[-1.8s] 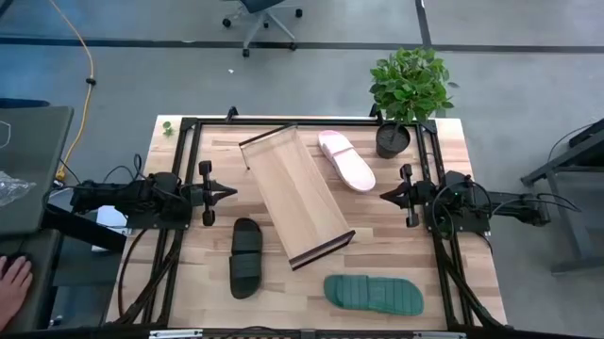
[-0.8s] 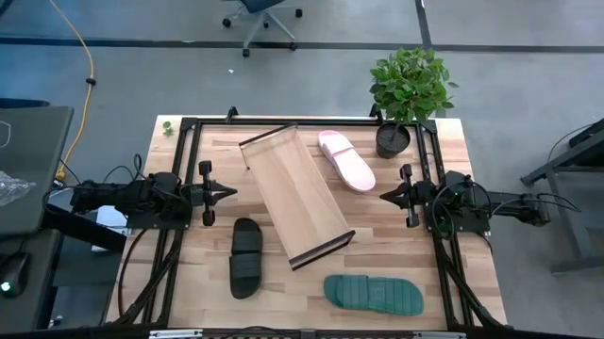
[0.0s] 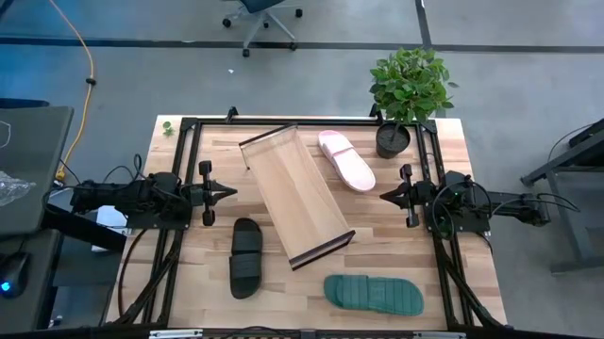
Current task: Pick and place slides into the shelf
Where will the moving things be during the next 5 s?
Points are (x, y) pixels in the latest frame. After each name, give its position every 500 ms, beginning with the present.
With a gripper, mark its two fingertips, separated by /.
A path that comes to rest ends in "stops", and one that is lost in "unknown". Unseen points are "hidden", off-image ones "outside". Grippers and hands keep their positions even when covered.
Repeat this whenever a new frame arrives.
robot's left gripper: (237, 192)/(237, 192) (237, 192)/(237, 192) (237, 193)/(237, 193) (236, 191)/(236, 191) (236, 190)/(236, 190) (228, 177)/(228, 177) (203, 154)/(203, 154) (219, 158)/(219, 158) (229, 164)/(229, 164) (232, 163)/(232, 163) (238, 167)/(238, 167)
robot's right gripper: (379, 196)/(379, 196) (379, 196)/(379, 196) (379, 196)/(379, 196) (385, 189)/(385, 189) (387, 172)/(387, 172) (422, 149)/(422, 149) (423, 142)/(423, 142) (391, 156)/(391, 156) (386, 184)/(386, 184) (377, 226)/(377, 226) (383, 252)/(383, 252)

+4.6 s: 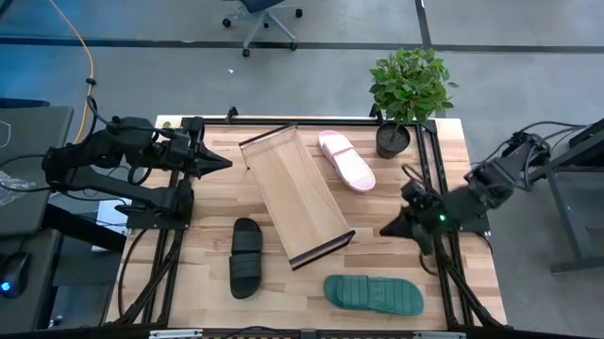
robot's left gripper: (233, 164)/(233, 164) (238, 169)/(238, 169) (236, 179)/(236, 179) (234, 183)/(234, 183) (234, 183)/(234, 183) (234, 184)/(234, 184) stops
robot's right gripper: (381, 234)/(381, 234) (380, 255)/(380, 255) (361, 285)/(361, 285) (369, 287)/(369, 287) (383, 283)/(383, 283) (376, 285)/(376, 285) (372, 292)/(373, 292) (367, 291)/(370, 291) (368, 291)/(371, 291) (363, 297)/(366, 297) (365, 297)/(369, 297)

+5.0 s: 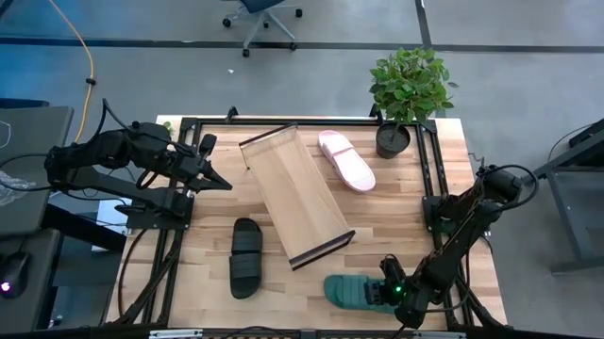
green slide sandal: (374, 295) (371, 294) (368, 294) (366, 294) (366, 294) (365, 294) (363, 295) (361, 295) (366, 296) (371, 296) (376, 293)
robot's right gripper: (365, 297)/(369, 297) (364, 296)/(368, 296) (354, 295)/(357, 295) (352, 291)/(355, 292) (350, 290)/(352, 290) (351, 291)/(351, 291) (349, 293)/(349, 293) (351, 294)/(351, 294) (360, 297)/(360, 297) (366, 296)/(366, 296) (376, 297)/(376, 297)

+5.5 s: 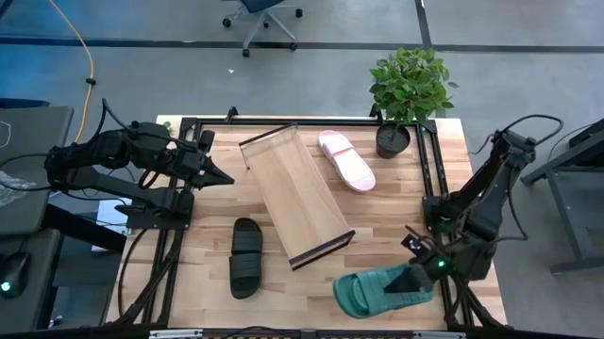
green slide sandal: (382, 289) (392, 270) (399, 256) (394, 239) (388, 222) (382, 204) (360, 200) (343, 195) (341, 185) (341, 180) (338, 185)
robot's right gripper: (386, 290)/(386, 290) (398, 271)/(398, 271) (405, 255)/(405, 255) (405, 228)/(405, 228) (395, 213)/(395, 213) (382, 203)/(382, 203) (360, 199)/(360, 199) (344, 193)/(344, 193) (340, 186)/(340, 186) (336, 179)/(336, 179) (335, 185)/(335, 185)

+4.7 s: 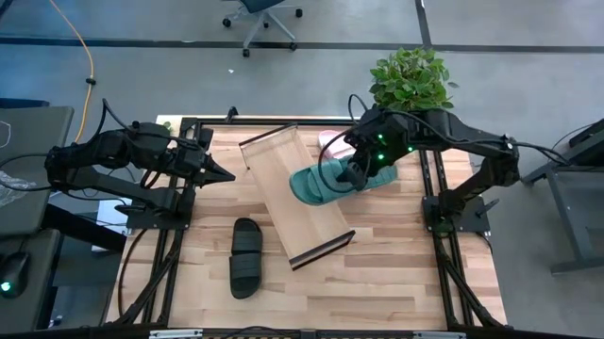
green slide sandal: (343, 179) (335, 189) (323, 201) (318, 209) (315, 213) (316, 217) (317, 219) (314, 224) stops
robot's right gripper: (338, 180)/(338, 180) (331, 191)/(331, 191) (320, 203)/(320, 203) (314, 208)/(314, 208) (308, 214)/(308, 214) (310, 218)/(310, 218) (310, 221)/(310, 221) (306, 226)/(306, 226) stops

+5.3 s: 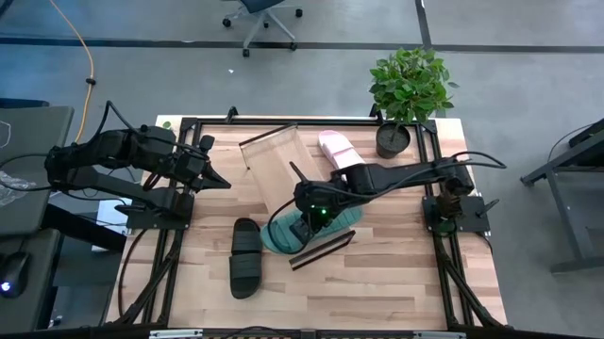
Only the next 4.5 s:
robot's left gripper: (231, 187)/(231, 187) (230, 187)/(230, 187) (230, 187)/(230, 187) (230, 187)/(230, 187) (230, 188)/(230, 188) (228, 190)/(228, 190) (226, 194)/(226, 194) stops
robot's right gripper: (304, 228)/(304, 228) (303, 228)/(303, 228) (302, 229)/(304, 227) (300, 227)/(304, 224) (300, 225)/(303, 222) (302, 217)/(305, 214) (321, 198)/(324, 195) (353, 184)/(356, 181) (378, 173)/(381, 170) (396, 170)/(396, 169)

